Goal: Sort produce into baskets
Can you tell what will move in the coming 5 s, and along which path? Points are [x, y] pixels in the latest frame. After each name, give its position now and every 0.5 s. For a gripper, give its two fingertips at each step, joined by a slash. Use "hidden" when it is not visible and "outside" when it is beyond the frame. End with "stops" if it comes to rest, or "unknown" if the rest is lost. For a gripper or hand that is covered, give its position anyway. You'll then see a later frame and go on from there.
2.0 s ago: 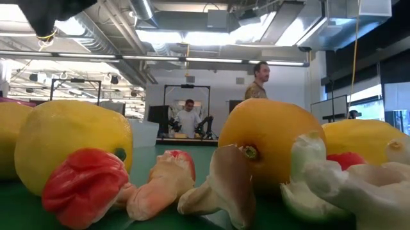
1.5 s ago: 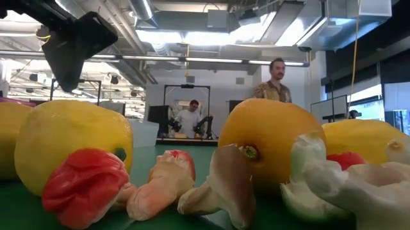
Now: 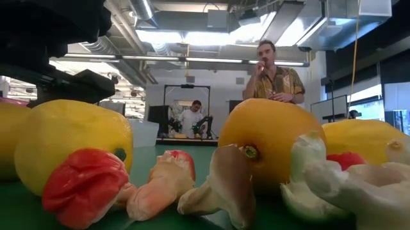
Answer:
yellow lemon: [6, 141] hidden hidden hidden hidden [377, 5] [406, 35] [404, 48] hidden hidden hidden
robot's left gripper: [33, 179]/outside [51, 133]/outside [171, 6]/outside outside outside outside outside outside outside outside outside

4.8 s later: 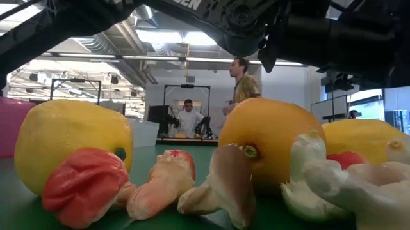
yellow lemon: [363, 148] [363, 148] [363, 148] [363, 148] [363, 148] [364, 148] [370, 136] [386, 70] hidden hidden hidden
orange: [272, 146] [272, 146] [272, 146] [272, 146] [271, 146] [267, 144] [259, 142] [255, 145] stops
robot's left gripper: outside outside [349, 4]/outside [368, 33]/outside [359, 125]/[381, 124] [357, 161]/[377, 165] [351, 158]/[365, 160] [390, 84]/outside outside outside outside

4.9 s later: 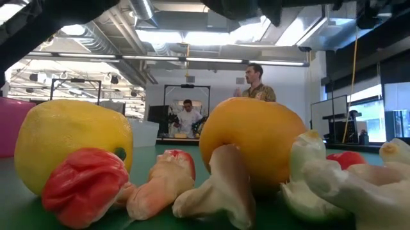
robot's left gripper: outside outside outside outside outside outside outside [128, 66]/[39, 33] [126, 124]/[13, 97] [133, 153]/[21, 138] [144, 163]/[43, 153]

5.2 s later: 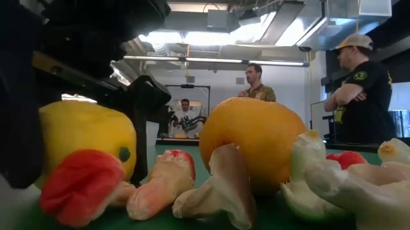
yellow lemon with green stem: [79, 149] [134, 87] [188, 25] [245, 0] [319, 0] [381, 0] hidden hidden hidden hidden hidden
robot's left gripper: [137, 187]/[34, 190] [133, 181]/[66, 182] [211, 44]/[201, 18] [263, 8]/outside outside outside outside outside outside outside outside

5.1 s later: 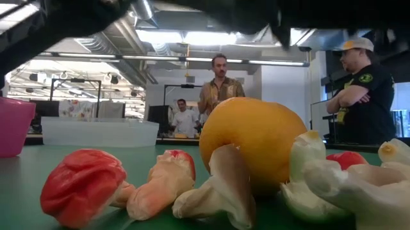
brown-capped mushroom: [220, 189] [220, 189] [220, 189] [220, 189] [220, 189] [220, 189] [220, 189] [220, 189] [219, 190] [166, 197] [151, 204]
green and white vegetable: [313, 183] [313, 183] [313, 183] [313, 183] [313, 183] [313, 183] [313, 183] [314, 183] [317, 184] [327, 188] [332, 190]
pale oyster mushroom: [370, 194] [370, 194] [370, 194] [370, 194] [370, 194] [370, 194] [370, 194] [372, 194] [374, 194] [383, 197] [390, 200]
robot's left gripper: outside outside outside outside outside [137, 1]/outside [139, 54]/[122, 22] [215, 85]/[225, 52] [219, 96]/[261, 63] [222, 125]/[273, 94] [221, 83]/[267, 18]
robot's right gripper: outside outside outside outside outside outside outside outside/[365, 1] outside/[367, 7] outside/[367, 11] outside/[368, 16]

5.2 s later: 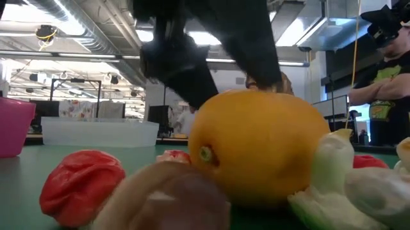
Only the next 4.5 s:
orange: [259, 148] [263, 147] [259, 142] [266, 114] [306, 69] [396, 0] hidden hidden hidden hidden
robot's left gripper: [223, 120]/[271, 85] [235, 121]/[297, 70] [223, 173]/[284, 154] [240, 172]/[281, 163] [336, 50]/[382, 12] outside outside outside outside [258, 18]/outside

